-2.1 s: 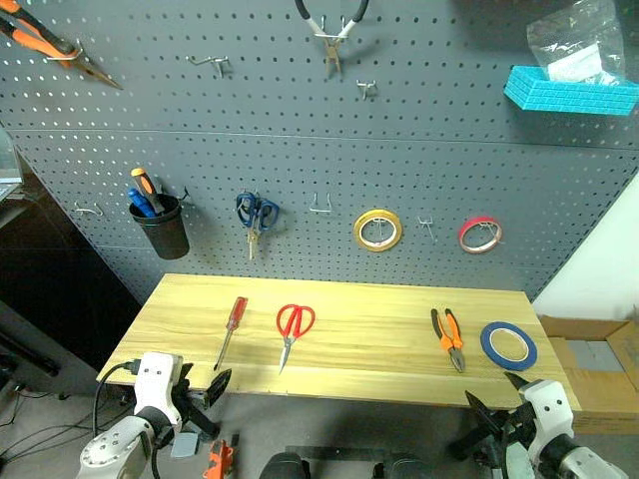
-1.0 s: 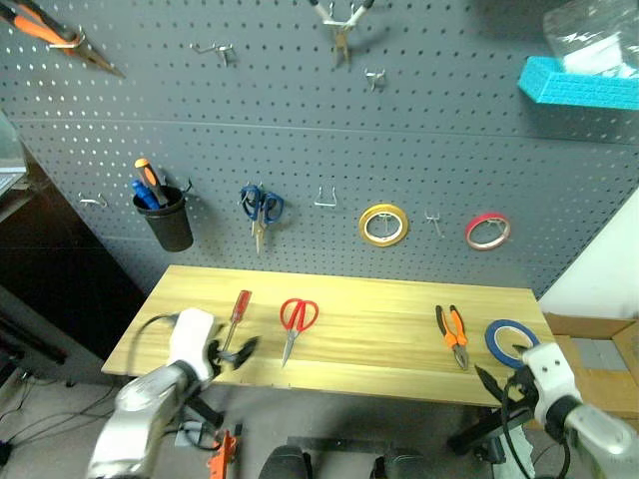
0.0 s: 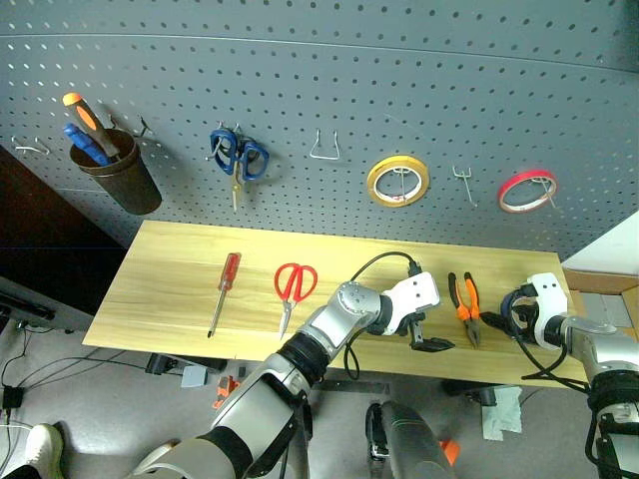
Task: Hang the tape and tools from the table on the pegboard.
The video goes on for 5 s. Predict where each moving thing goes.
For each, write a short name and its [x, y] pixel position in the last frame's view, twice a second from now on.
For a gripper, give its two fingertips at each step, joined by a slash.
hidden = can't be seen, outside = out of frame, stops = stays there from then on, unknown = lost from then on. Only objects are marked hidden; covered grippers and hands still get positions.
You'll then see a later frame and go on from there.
blue tape roll: [528, 313] [526, 311] [524, 314] [525, 312] [522, 313] [521, 314] [509, 303] [478, 238] [433, 209] [433, 236] [438, 233]
orange and black pliers: [466, 308] [468, 305] [468, 305] [470, 304] [465, 302] [466, 303] [464, 308] [450, 325] stops
red scissors: [293, 295] [295, 293] [295, 293] [296, 294] [292, 295] [292, 296] [293, 302] [293, 319] stops
red-handled screwdriver: [225, 292] [227, 290] [227, 290] [228, 291] [224, 293] [224, 294] [228, 301] [229, 319] stops
left gripper: [438, 302]/[455, 345] [434, 303]/[448, 345] [433, 291]/[447, 333] [437, 280]/[449, 323] [443, 289]/[458, 332] [440, 287]/[455, 330] [418, 270]/[438, 309] [377, 242]/[409, 275] [368, 211]/[401, 237] [365, 213]/[398, 239] [367, 224]/[400, 251]
right gripper: [479, 315]/[512, 298] [494, 310]/[518, 296] [504, 313]/[521, 291] [507, 332]/[531, 306] [502, 333]/[524, 308] [506, 327]/[518, 314] [490, 324]/[499, 315] [448, 266]/[458, 256] [411, 237]/[423, 228] [417, 261]/[429, 251] [421, 283]/[444, 260]

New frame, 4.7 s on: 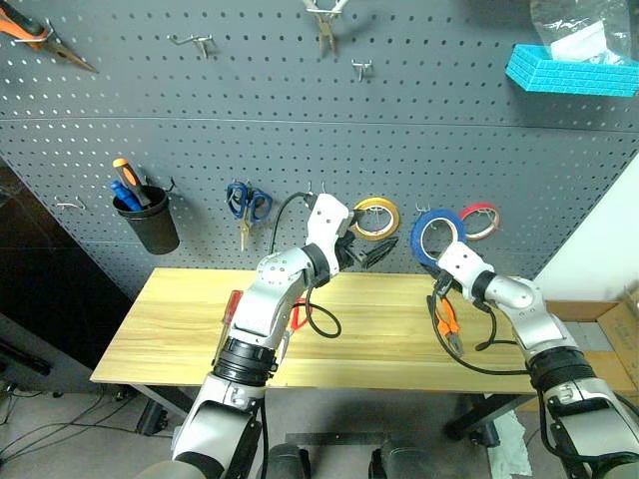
blue tape roll: [438, 237] [437, 231] [439, 215] [441, 200] [445, 199] [447, 200] [448, 223] [461, 227] [464, 211] stops
orange and black pliers: [447, 326] [451, 327] [456, 314] [458, 302] [457, 302] [428, 293] [310, 183] [310, 119] [319, 129] [331, 96] [356, 115]
red scissors: [292, 324] [294, 323] [291, 313] [291, 302] [289, 299] [288, 302] [296, 314] [303, 313] [303, 301] stops
red-handled screwdriver: [227, 324] [231, 324] [226, 313] [224, 300] [222, 298] [220, 302] [231, 311] [240, 307] [237, 296] stops
left gripper: [365, 211]/[398, 237] [367, 233]/[400, 260] [365, 266]/[396, 296] [363, 292]/[392, 325] [362, 293]/[393, 325] [335, 300]/[368, 328] [264, 256]/[308, 273] [272, 188]/[309, 198] [297, 197]/[332, 218] [299, 197]/[334, 218] [300, 201]/[337, 221]
right gripper: [419, 263]/[435, 252] [421, 296]/[450, 265] [431, 300]/[459, 275] [432, 302]/[462, 282] [442, 297]/[460, 288] [412, 293]/[434, 280] [289, 192]/[321, 166] [286, 124]/[319, 101] [300, 134]/[329, 111] [307, 101]/[343, 79] [333, 115]/[371, 98]

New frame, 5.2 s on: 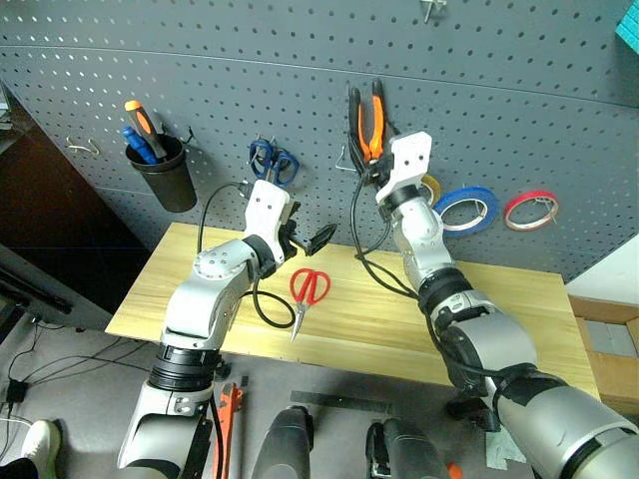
blue tape roll: [465, 212] [468, 212] [470, 212] [466, 212] [462, 212] [463, 212] [465, 212] [453, 207] [451, 206] [448, 205] [442, 220]
orange and black pliers: [369, 136] [371, 131] [333, 100] [339, 101] [345, 130] [347, 144] [348, 145] [332, 145] [329, 144] [329, 143] [332, 163]
red scissors: [306, 300] [306, 300] [304, 300] [304, 300] [304, 300] [304, 300] [305, 300] [296, 301] [296, 300] [296, 294] [266, 252]
red-handled screwdriver: [239, 294] [239, 294] [237, 294] [237, 294] [237, 294] [237, 294] [238, 294] [231, 298] [229, 298] [228, 298] [228, 309]
left gripper: [301, 204]/[337, 224] [299, 202]/[334, 223] [293, 201]/[329, 222] [292, 204]/[327, 225] [289, 210]/[323, 232] [290, 208]/[324, 229] [282, 264]/[320, 277] [274, 307]/[300, 312] [279, 308]/[297, 311] [286, 308]/[292, 310] [252, 271]/[260, 273]
right gripper: [348, 133]/[386, 120] [349, 128]/[388, 114] [309, 96]/[357, 85] [316, 99]/[359, 85] [324, 128]/[363, 114] [319, 138]/[371, 118] [349, 238]/[396, 209] [374, 346]/[387, 299] [369, 358]/[377, 309] [367, 326]/[387, 283] [362, 258]/[403, 228]

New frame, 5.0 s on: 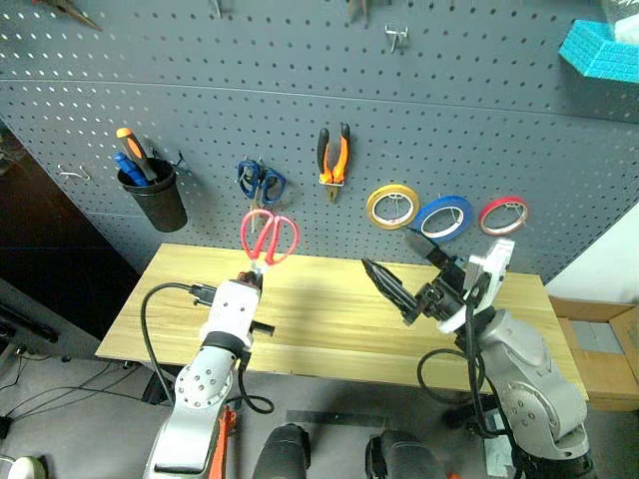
blue tape roll: [442, 220] [439, 228] [440, 229] [440, 229] [450, 219] [461, 208] [468, 197] [470, 194] [467, 194] [464, 201] [460, 209]
orange and black pliers: [332, 163] [329, 173] [330, 175] [330, 175] [334, 160] [338, 141] [339, 125] [337, 120] [337, 120] [341, 130] [345, 141]
red scissors: [266, 252] [262, 201] [250, 213] [256, 212] [253, 200] [252, 180] [243, 164] [246, 160] [246, 160] [251, 166] [256, 171]
red-handled screwdriver: [228, 309] [227, 319] [229, 321] [230, 321] [231, 310] [232, 296] [232, 284] [231, 282] [228, 282] [184, 180] [140, 78]
left gripper: [252, 271]/[260, 273] [251, 223]/[260, 225] [240, 236]/[249, 237] [246, 229]/[257, 232] [225, 235]/[256, 240] [215, 250]/[249, 255] [212, 264]/[247, 269] [219, 261]/[247, 265] [231, 259]/[242, 262] [181, 161]/[193, 162] [131, 62]/[144, 62]
right gripper: [362, 258]/[403, 228] [360, 232]/[403, 203] [362, 229]/[407, 201] [365, 227]/[410, 199] [336, 250]/[375, 216] [300, 280]/[330, 239] [271, 301]/[296, 255] [276, 301]/[300, 256] [278, 294]/[303, 249] [279, 253]/[311, 211] [281, 212]/[320, 172]

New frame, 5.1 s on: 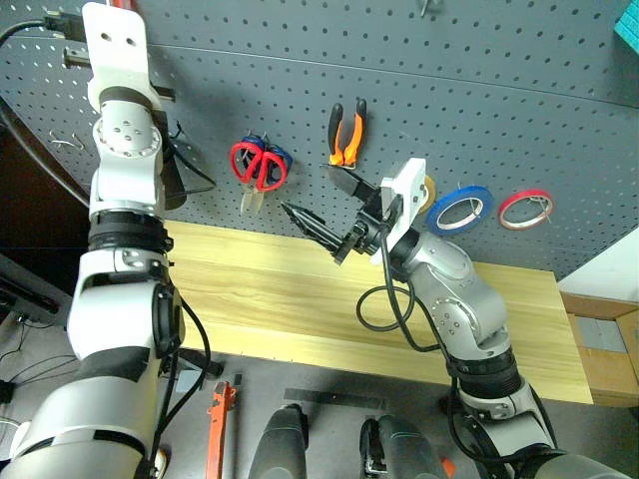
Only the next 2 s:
blue tape roll: [459, 211] [461, 210] [456, 209] [456, 216] [453, 225]
orange and black pliers: [345, 143] [341, 143] [339, 143] [344, 151] [345, 163]
red scissors: [257, 173] [258, 174] [254, 174] [260, 179] [266, 188]
red-handled screwdriver: [131, 58] [125, 95] [135, 131] [162, 154] [180, 164]
left gripper: [121, 42]/[134, 42] [116, 75]/[129, 75] [108, 114]/[143, 115] [142, 154]/[207, 158] [207, 187]/[269, 191]
right gripper: [282, 204]/[321, 165] [289, 197]/[333, 163] [294, 201]/[334, 165] [333, 218]/[373, 186] [385, 241]/[427, 216]

